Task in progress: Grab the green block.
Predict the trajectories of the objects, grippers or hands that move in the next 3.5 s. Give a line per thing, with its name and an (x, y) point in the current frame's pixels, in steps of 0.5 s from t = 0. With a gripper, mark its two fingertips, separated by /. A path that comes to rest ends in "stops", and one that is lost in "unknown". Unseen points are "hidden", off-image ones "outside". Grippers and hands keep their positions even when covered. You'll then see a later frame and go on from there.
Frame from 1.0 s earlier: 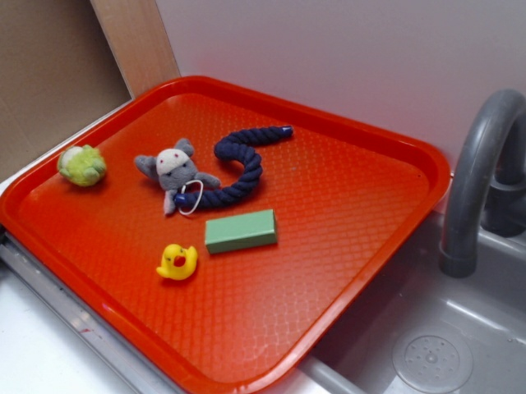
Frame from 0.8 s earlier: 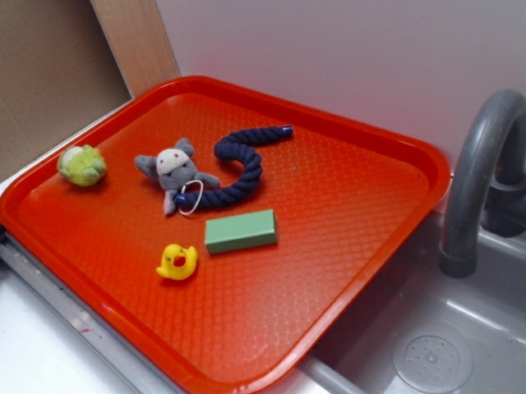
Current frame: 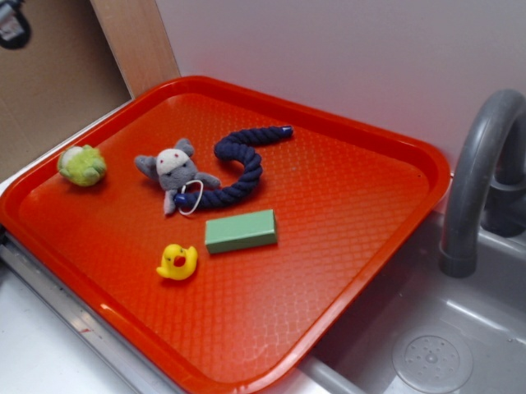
green block: (241, 231) (241, 231) (241, 231) (241, 231) (241, 231) (202, 182) (137, 99) (85, 32)
robot's right gripper: (11, 13)/(27, 39) (128, 45)/(131, 84) (213, 117)/(215, 159) (243, 187)/(240, 233) (243, 224)/(239, 273) (235, 228)/(235, 265) (168, 128)/(180, 151) (55, 27)/(75, 42)

